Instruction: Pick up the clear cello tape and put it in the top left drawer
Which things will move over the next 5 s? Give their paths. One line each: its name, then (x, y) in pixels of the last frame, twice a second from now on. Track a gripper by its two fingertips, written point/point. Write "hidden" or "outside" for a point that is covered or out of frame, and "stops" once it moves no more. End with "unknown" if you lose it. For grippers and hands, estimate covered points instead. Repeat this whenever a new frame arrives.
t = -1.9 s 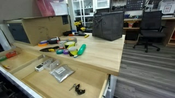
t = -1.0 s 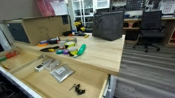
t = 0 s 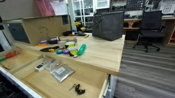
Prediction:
gripper: (2, 29)/outside (15, 30)/(11, 28) (25, 32)/(21, 30) (33, 32)/(30, 30) (41, 33)/(39, 30) (48, 33)/(47, 30) (52, 33)/(52, 31) (56, 36)/(57, 33) (59, 38)/(60, 35) (60, 41)/(61, 39) (62, 42)/(63, 41)

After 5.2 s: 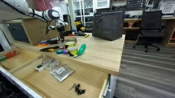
gripper: (63, 42)/(64, 41) (65, 42)/(65, 41) (66, 41)/(65, 40) (65, 41)/(62, 40) (65, 39)/(60, 39) (66, 39)/(61, 39) (65, 40)/(61, 39) (63, 41)/(62, 39) (63, 43)/(64, 41) (60, 46)/(61, 43) (61, 47)/(61, 45)

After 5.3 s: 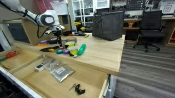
clear tape roll: (62, 44) (62, 43) (58, 41) (52, 35) (39, 36) (29, 39) (23, 41) (17, 43) (10, 42) (8, 42) (9, 43)
gripper: (61, 46)/(62, 45) (61, 46)/(61, 46) (60, 43)/(60, 42) (52, 36)/(52, 35) (40, 36)/(39, 35) (30, 39)/(30, 39) (26, 42)/(25, 42) (19, 43)/(18, 43) (11, 42)/(11, 42) (11, 42)/(10, 42) (11, 43)/(10, 43)

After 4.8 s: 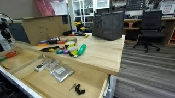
clear tape roll: (8, 42) (10, 45) (9, 47) (9, 47) (12, 43) (12, 43) (13, 46) (10, 50) (5, 54) (2, 58) (3, 58)
gripper: (11, 42)/(10, 42) (12, 45)/(11, 45) (12, 47)/(11, 47) (12, 47)/(12, 47) (15, 42)/(14, 42) (15, 42)/(14, 42) (17, 46)/(16, 46) (13, 50)/(12, 50) (10, 55)/(9, 55) (7, 58)/(5, 58) (8, 56)/(7, 57)

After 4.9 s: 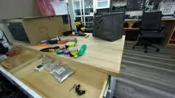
gripper: (8, 56)/(7, 56) (9, 58)/(8, 58) (8, 58)/(5, 58) (9, 55)/(2, 57) (12, 49)/(4, 51) (13, 49)/(5, 51) (4, 43)/outside outside outside outside outside

